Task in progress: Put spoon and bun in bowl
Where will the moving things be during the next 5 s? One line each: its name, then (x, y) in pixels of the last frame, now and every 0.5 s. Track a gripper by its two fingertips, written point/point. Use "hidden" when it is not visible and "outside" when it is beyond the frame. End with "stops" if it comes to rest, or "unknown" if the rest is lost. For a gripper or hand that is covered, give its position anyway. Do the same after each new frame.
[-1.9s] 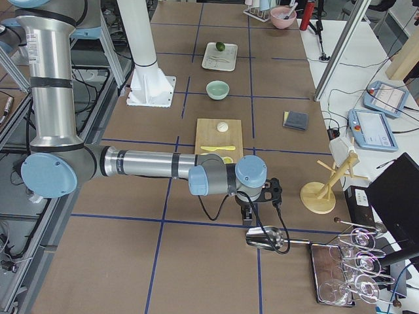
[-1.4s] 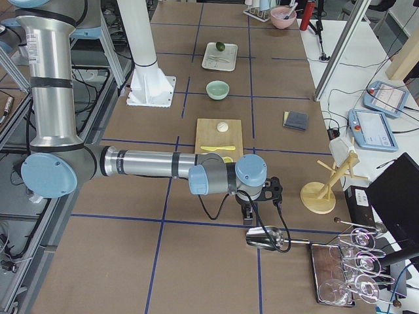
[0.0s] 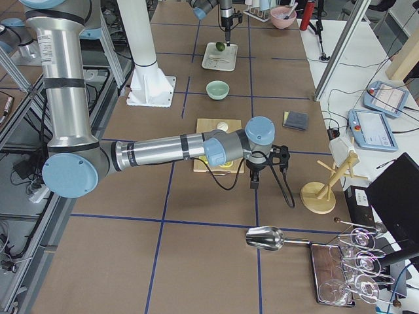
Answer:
left gripper: (228, 46)/(228, 44) (225, 55)/(225, 52) (223, 59)/(223, 57) (223, 61)/(223, 58) (222, 61)/(222, 59) (222, 61)/(222, 59) (221, 60)/(221, 59) (223, 59)/(223, 58) stops
right gripper: (254, 189)/(254, 184) (250, 171)/(250, 166) (247, 162)/(247, 157) (245, 159)/(245, 154) (244, 158)/(244, 153) (243, 155)/(243, 150) (240, 147)/(240, 142) (232, 138)/(232, 133) (224, 130)/(224, 124) stops

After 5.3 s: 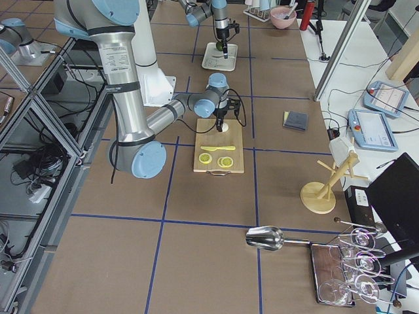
white bun: (223, 127) (227, 122) (231, 118) (233, 113) (234, 109) (234, 105) (230, 97) (225, 88) (220, 83) (218, 86) (216, 88)
white spoon: (221, 57) hidden hidden hidden hidden hidden hidden hidden (226, 87) stops
left gripper: (226, 58)/(226, 57) (225, 64)/(225, 63) (225, 70)/(225, 69) (225, 73)/(225, 72) (226, 74)/(226, 73) (228, 75)/(228, 74) (235, 61)/(235, 59) (244, 43)/(244, 40) (251, 28)/(251, 25) (253, 20)/(253, 17) (255, 15)/(255, 12)
right gripper: (220, 132)/(220, 126) (224, 126)/(224, 121) (227, 121)/(228, 116) (229, 116)/(230, 112) (230, 112)/(231, 107) (230, 107)/(231, 103) (226, 99)/(227, 95) (221, 90)/(222, 86) (217, 85)/(218, 80) (216, 86)/(217, 82) (220, 91)/(220, 87)

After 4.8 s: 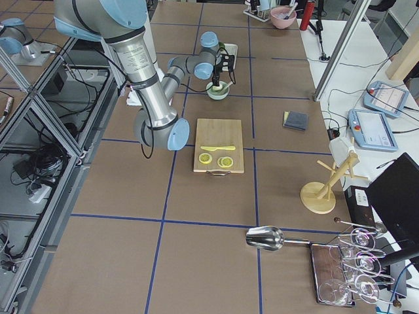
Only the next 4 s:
right gripper: (215, 87)/(216, 83) (226, 95)/(226, 91) (236, 104)/(237, 99) (246, 119)/(245, 115) (251, 154)/(249, 150) (257, 189)/(253, 185) (258, 210)/(254, 206) (254, 219)/(251, 214) (251, 227)/(249, 222)

